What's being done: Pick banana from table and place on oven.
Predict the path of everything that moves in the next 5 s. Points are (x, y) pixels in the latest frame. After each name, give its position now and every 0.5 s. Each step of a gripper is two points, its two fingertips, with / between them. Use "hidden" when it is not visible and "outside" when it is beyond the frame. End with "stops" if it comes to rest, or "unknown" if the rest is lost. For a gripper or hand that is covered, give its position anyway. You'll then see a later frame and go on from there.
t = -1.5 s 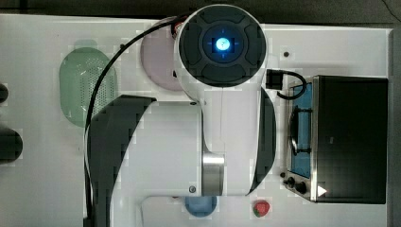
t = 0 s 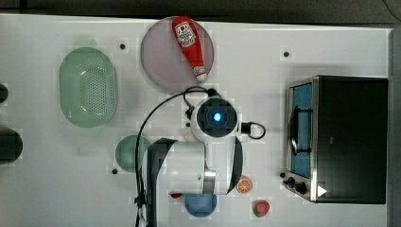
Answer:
peeled toy banana: (197, 138) (197, 138) (197, 138) hidden hidden hidden hidden (331, 134) hidden hidden hidden
gripper: (215, 144)/(196, 121) (210, 153)/(193, 133) (202, 143)/(186, 126) (202, 136)/(195, 128) (198, 141)/(191, 134) (203, 120)/(193, 110) (262, 122)/(253, 107) (356, 146)/(347, 133) (368, 162)/(355, 148) (372, 143)/(345, 120) (339, 136)/(307, 111)

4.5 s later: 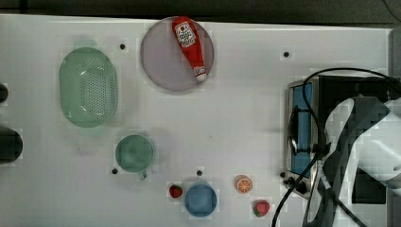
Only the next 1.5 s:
gripper: (373, 143)/(346, 120) (342, 136)/(310, 111) (267, 137)/(237, 99) (205, 158)/(177, 119)

